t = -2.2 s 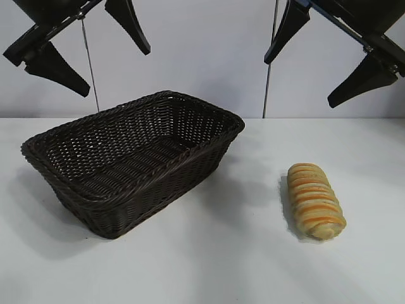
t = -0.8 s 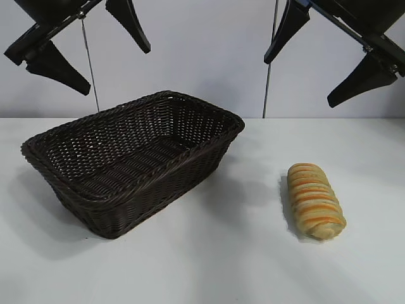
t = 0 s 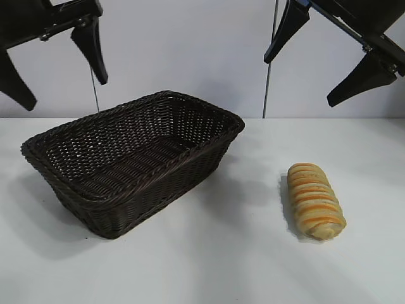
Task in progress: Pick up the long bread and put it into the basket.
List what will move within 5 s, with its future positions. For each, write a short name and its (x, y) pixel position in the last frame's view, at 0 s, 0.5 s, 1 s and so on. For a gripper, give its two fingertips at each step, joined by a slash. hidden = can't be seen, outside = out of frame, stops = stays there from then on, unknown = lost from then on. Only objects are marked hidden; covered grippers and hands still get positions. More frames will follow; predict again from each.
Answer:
dark wicker basket: (133, 163) (133, 163) (133, 163) (134, 163) (142, 140) (148, 121) (169, 156) (175, 174) stops
left gripper: (32, 109)/(104, 83) (39, 141)/(95, 118) (45, 173)/(85, 153) (52, 205)/(75, 187) (54, 161)/(72, 152) (56, 123)/(71, 121) (77, 155)/(93, 153) (69, 164)/(119, 160) outside outside outside

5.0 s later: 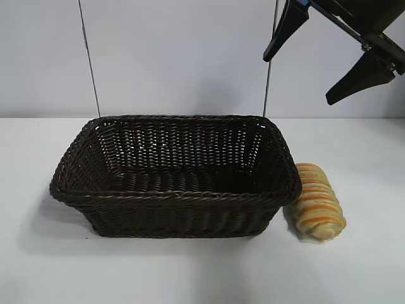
right gripper: (265, 61)/(328, 103) (265, 61)/(328, 103) (265, 61)/(327, 102) (265, 61)/(327, 102) (265, 61)/(327, 102) (274, 59)/(338, 94) (289, 56)/(355, 80) (307, 104)/(376, 120) (325, 152)/(397, 160) (318, 160)/(388, 170) (311, 186)/(377, 197)

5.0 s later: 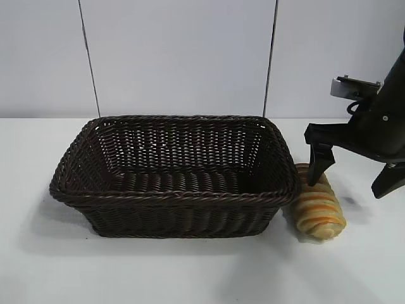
long striped bread: (316, 201) (316, 202) (317, 202) (321, 200) (328, 164) (313, 112) (263, 81) (211, 84) (178, 121) (172, 158) (167, 166)
right gripper: (311, 186)/(377, 197) (309, 188)/(366, 201) (306, 191)/(355, 205) (318, 194)/(342, 201) (327, 159)/(337, 162) (311, 105)/(321, 108) (261, 73)/(271, 76) (212, 79)/(216, 78) (183, 120)/(178, 114) (179, 152)/(171, 149) (188, 117)/(195, 121)

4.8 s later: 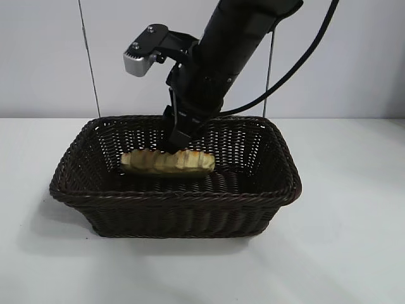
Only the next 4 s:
long striped bread: (168, 163) (167, 170) (166, 176) stops
right gripper: (176, 147)/(165, 151) (207, 73)/(239, 76) (257, 11)/(317, 15) (384, 13)/(404, 22) outside outside outside outside outside

